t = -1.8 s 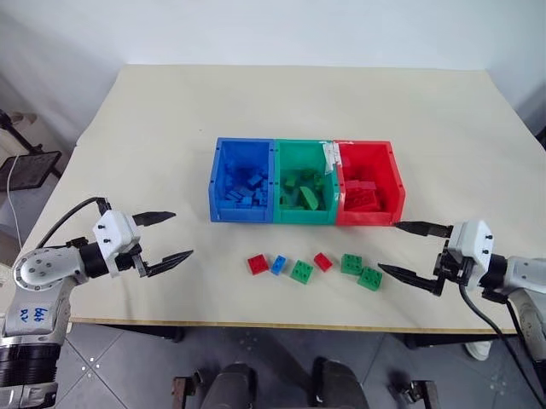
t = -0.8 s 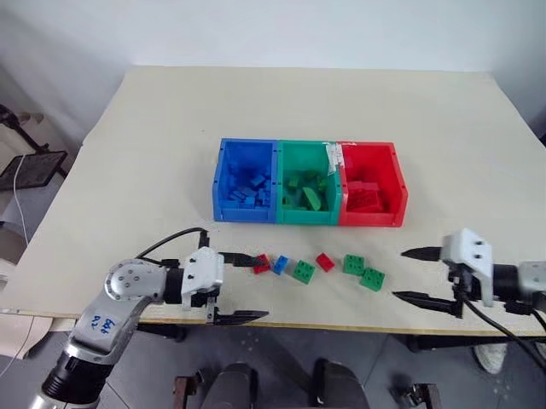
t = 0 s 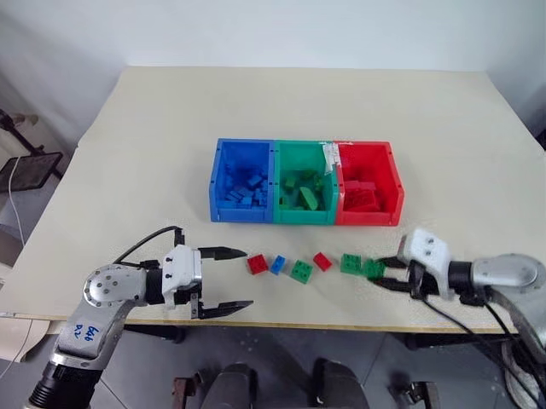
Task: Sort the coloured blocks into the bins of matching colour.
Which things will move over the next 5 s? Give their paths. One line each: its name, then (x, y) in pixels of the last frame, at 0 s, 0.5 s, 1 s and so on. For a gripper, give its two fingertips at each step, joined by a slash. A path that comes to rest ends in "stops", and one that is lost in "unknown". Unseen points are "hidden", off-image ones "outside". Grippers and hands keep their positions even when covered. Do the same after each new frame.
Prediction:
green square brick: (373, 269) (305, 180) (300, 185) (295, 190) (295, 193) (292, 193) (287, 194) (289, 195) (292, 196) stops
green square brick: (351, 264) (343, 263) (344, 263) (345, 263) (339, 247) (315, 206) (286, 176) stops
small red brick: (322, 262) (318, 262) (319, 262) (320, 261) (322, 262) (320, 262) (316, 262) (317, 261) (319, 261) (322, 262) (311, 255)
left gripper: (247, 254)/(254, 302) (207, 228)/(225, 267) (225, 230)/(238, 271) (242, 232)/(251, 275) (235, 232)/(244, 273) (216, 229)/(230, 267) (198, 228)/(217, 265) (213, 233)/(228, 272) (229, 237)/(239, 278) (238, 245)/(245, 289) (238, 238)/(247, 281)
right gripper: (375, 260)/(369, 279) (316, 162)/(302, 181) (339, 193)/(327, 220) (362, 224)/(352, 260) (351, 224)/(343, 259) (324, 185)/(314, 211) (304, 151)/(289, 176) (314, 182)/(304, 211) (324, 213)/(318, 247) (319, 245)/(317, 283) (327, 237)/(325, 260)

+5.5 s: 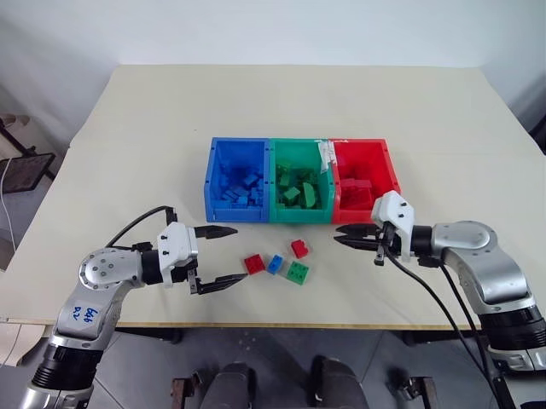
small red brick: (299, 249) (301, 245) (303, 241) (321, 215) (353, 181) (358, 182) (360, 183) (359, 183) hidden hidden hidden
green square brick: (297, 273) (297, 273) (298, 273) (297, 273) (296, 273) (297, 273) (299, 273) (297, 269) (298, 212) (297, 174) (296, 173)
left gripper: (238, 231)/(248, 273) (237, 232)/(248, 274) (236, 233)/(247, 275) (239, 227)/(251, 268) (242, 215)/(256, 257) (247, 228)/(254, 273) (235, 244)/(238, 290) (220, 251)/(226, 296) (206, 241)/(219, 282) (187, 231)/(206, 266) (205, 231)/(219, 270)
right gripper: (335, 229)/(333, 238) (319, 230)/(314, 244) (308, 234)/(303, 247) (334, 204)/(322, 222) (381, 159)/(358, 185) (416, 199)/(398, 232) (363, 240)/(355, 278) (306, 254)/(301, 281) (305, 206)/(295, 223) (312, 167)/(298, 195) (337, 201)/(327, 242)

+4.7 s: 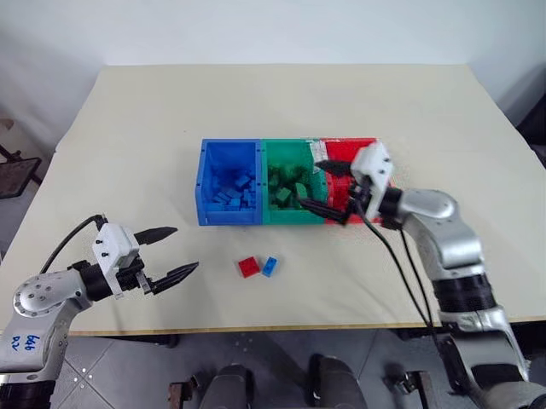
green square brick: (283, 197) (290, 196) (294, 196) (296, 196) (295, 196) (297, 196) (290, 196) (292, 196) (294, 196) (298, 196) (301, 197)
green square brick: (274, 181) (281, 179) (285, 179) (287, 179) (286, 179) (288, 179) (280, 179) (283, 179) (284, 179) hidden hidden
green square brick: (295, 173) (296, 173) (299, 173) (301, 173) (300, 173) (302, 173) (295, 173) (297, 173) (299, 173) (303, 174) (306, 175)
small blue brick: (270, 267) (275, 265) (277, 265) (281, 260) (293, 238) (254, 160) (246, 178) (251, 183) (252, 183) hidden hidden
red square brick: (248, 267) (255, 265) (257, 264) (259, 264) (258, 264) (258, 264) (254, 266) (255, 265) (261, 259) (288, 230) (315, 201)
left gripper: (178, 229)/(200, 262) (223, 232)/(232, 275) (260, 246)/(266, 280) (281, 251)/(287, 271) (286, 232)/(291, 244) (247, 161)/(254, 168) (200, 169)/(224, 194) (161, 224)/(178, 257) (238, 240)/(250, 274) (274, 217)/(283, 243) (310, 193)/(317, 212)
right gripper: (313, 164)/(298, 200) (353, 225)/(347, 269) (358, 242)/(352, 287) (357, 243)/(348, 288) (363, 242)/(352, 286) (390, 188)/(363, 231) (371, 200)/(353, 243) (341, 232)/(338, 279) (356, 241)/(351, 285) (383, 229)/(365, 268) (409, 218)/(379, 251)

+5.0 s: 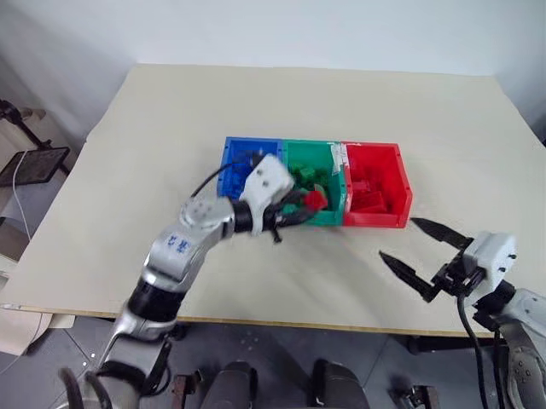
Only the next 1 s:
small red brick: (363, 186) (357, 184) (351, 182)
red square brick: (315, 201) (336, 182) (347, 186)
left gripper: (310, 193)/(317, 212) (330, 161)/(342, 188) (340, 146)/(354, 185)
right gripper: (409, 218)/(379, 251) (423, 208)/(385, 237) (421, 205)/(381, 234)

